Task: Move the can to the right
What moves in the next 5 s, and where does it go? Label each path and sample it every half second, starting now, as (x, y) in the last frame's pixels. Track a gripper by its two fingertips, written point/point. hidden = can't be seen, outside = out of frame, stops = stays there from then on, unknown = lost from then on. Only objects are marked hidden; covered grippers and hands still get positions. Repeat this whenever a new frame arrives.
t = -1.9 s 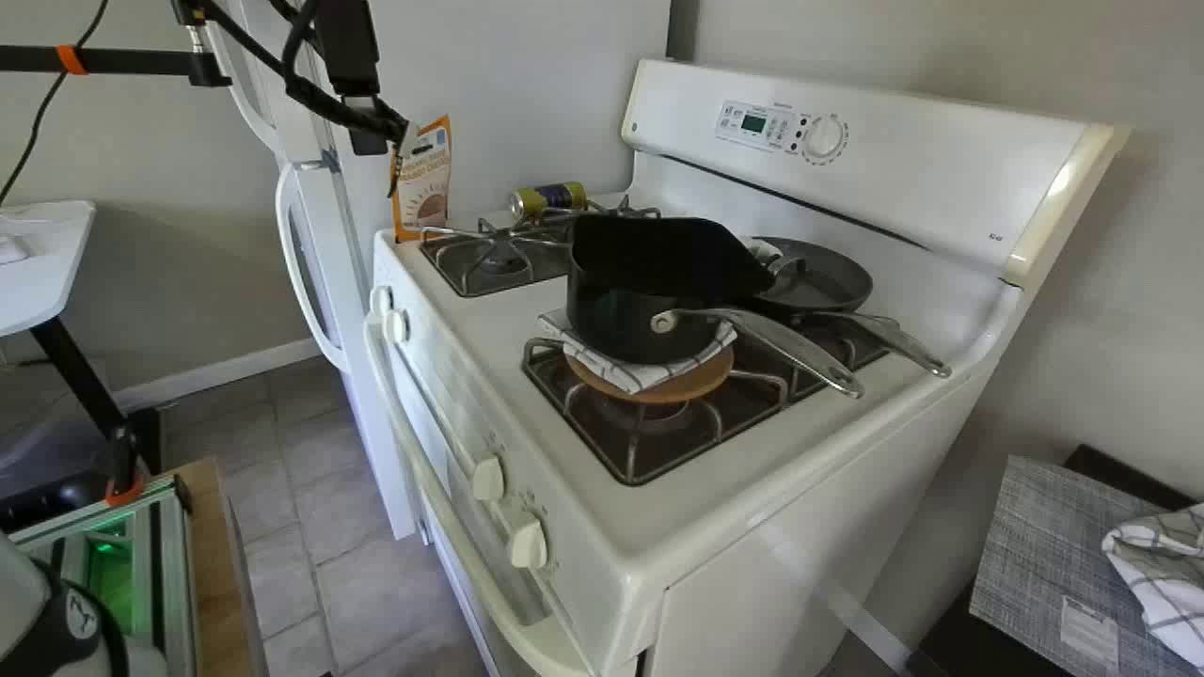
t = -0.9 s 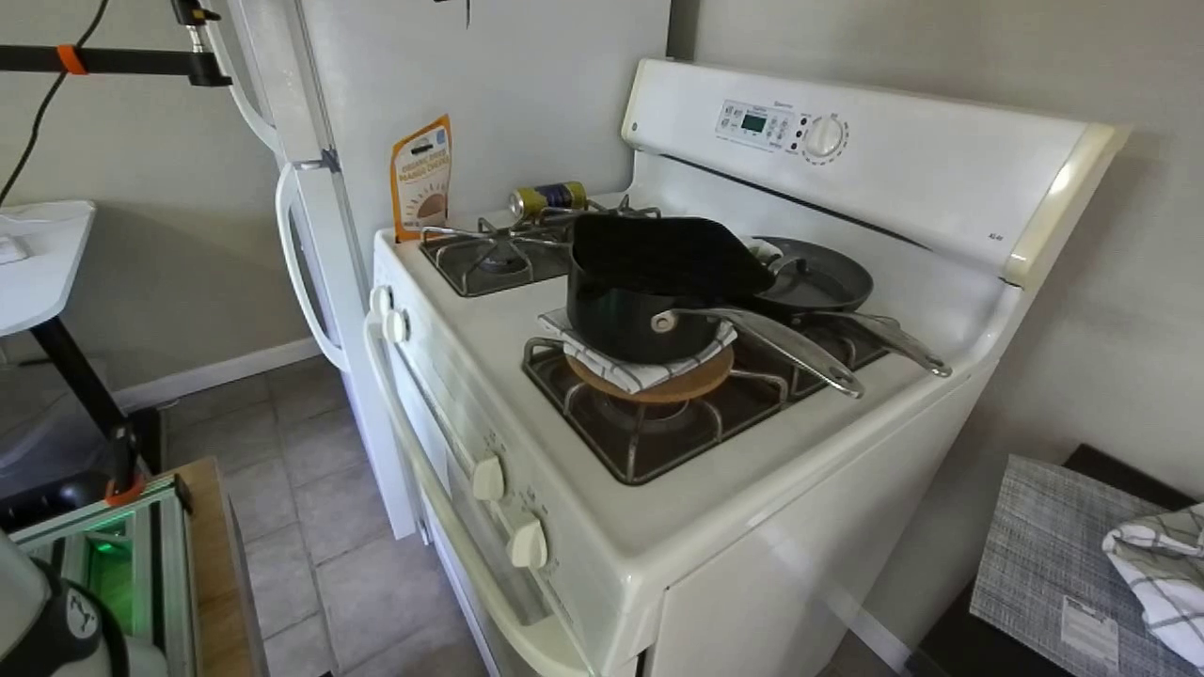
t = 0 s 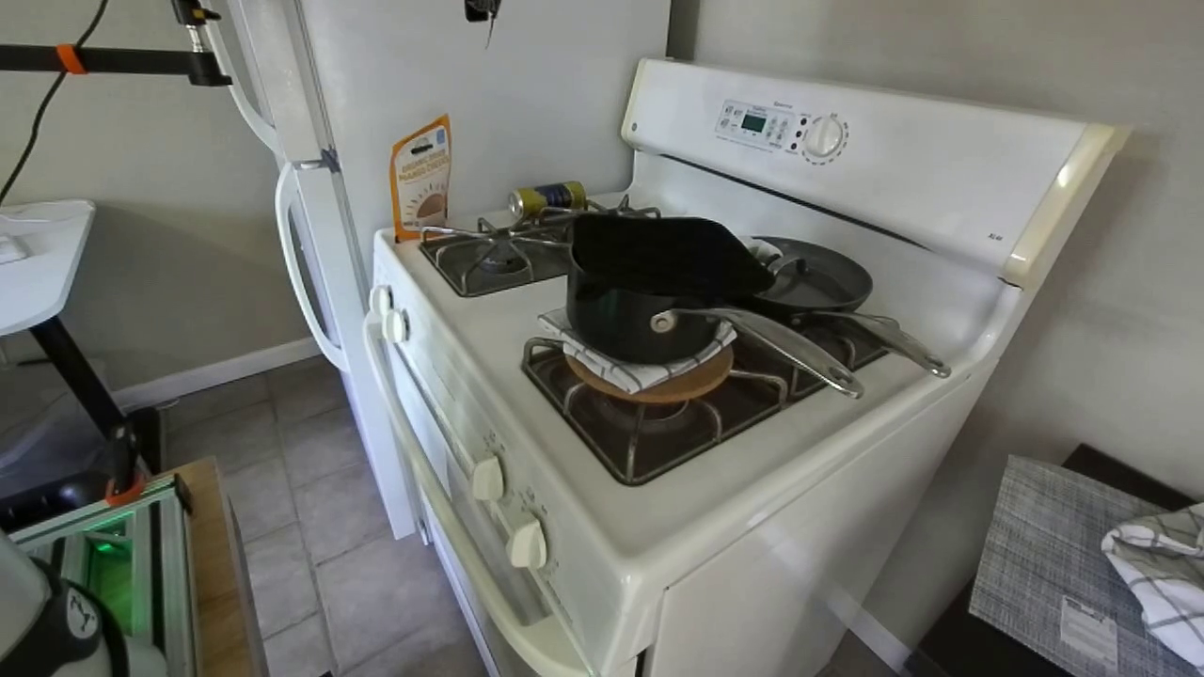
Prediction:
gripper: (478, 21)/outside (512, 93)/(476, 65) (542, 69)/(509, 37) (569, 73)/(538, 40) (587, 134)/(564, 102) (583, 152)/(564, 119) (587, 183)/(569, 151) (572, 206)/(556, 174) (568, 204)/(550, 175) (570, 208)/(551, 182) (571, 213)/(553, 190)

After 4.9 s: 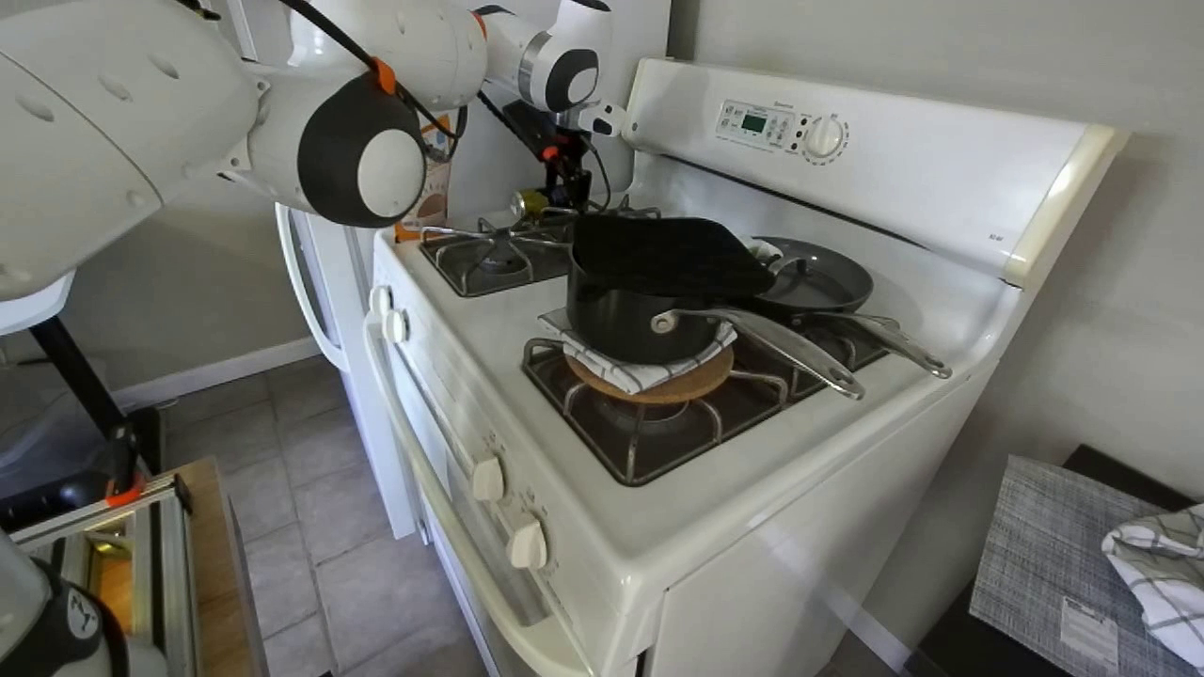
yellow and blue can: (547, 199) (551, 199) (552, 199) (552, 195) (553, 180) (574, 164) (617, 160) (645, 167) (658, 184) (681, 213) hidden
gripper: (571, 213)/(552, 189) (569, 214)/(552, 193) (566, 210)/(553, 194) (566, 206)/(551, 190) (562, 188)/(544, 172) (591, 168)/(573, 151) (639, 168)/(620, 153) (665, 174)/(647, 157) (678, 195)/(662, 179) (701, 226)/(687, 214) (706, 241)/(689, 233)

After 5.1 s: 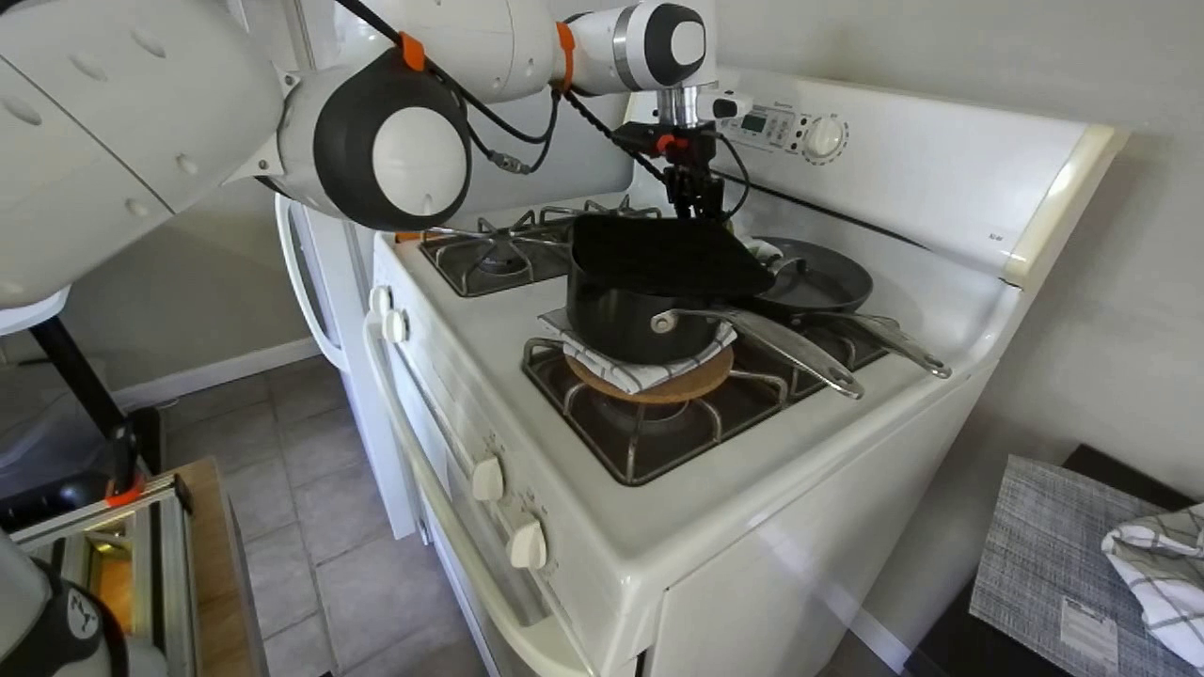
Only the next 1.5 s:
gripper: (705, 242)/(688, 233) (697, 247)/(674, 239) (691, 222)/(655, 208) (696, 175)/(662, 152)

